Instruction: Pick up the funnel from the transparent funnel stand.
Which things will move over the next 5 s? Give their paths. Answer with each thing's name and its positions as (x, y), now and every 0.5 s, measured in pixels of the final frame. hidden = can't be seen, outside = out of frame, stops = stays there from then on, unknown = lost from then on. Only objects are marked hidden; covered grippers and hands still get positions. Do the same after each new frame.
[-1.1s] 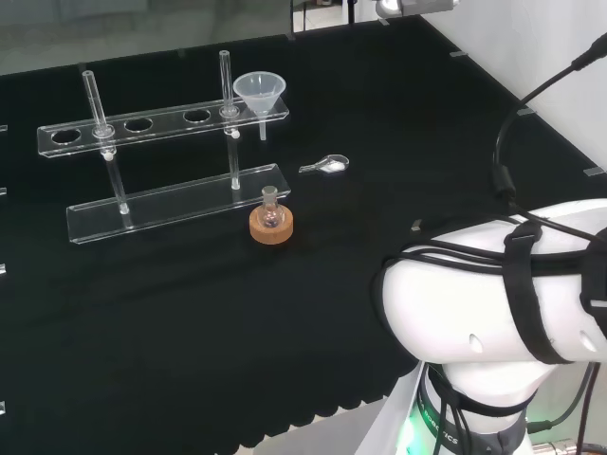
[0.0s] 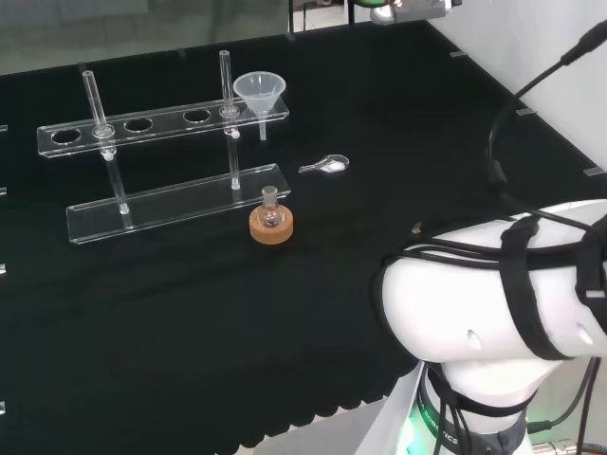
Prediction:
robot's hand: outside outside outside (274, 1) (244, 23) (245, 42) (246, 62) (245, 79) (244, 84) (246, 89) (245, 92)

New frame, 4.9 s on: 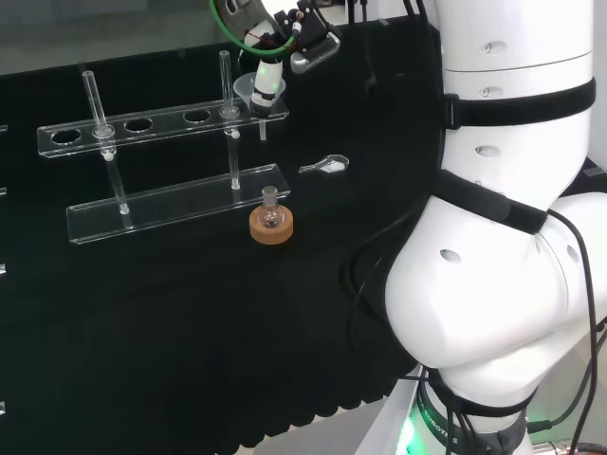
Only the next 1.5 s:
translucent plastic funnel: (260, 98) (260, 98) (260, 84) (267, 64)
robot's hand: (246, 91) (247, 93) (255, 85) (262, 66)

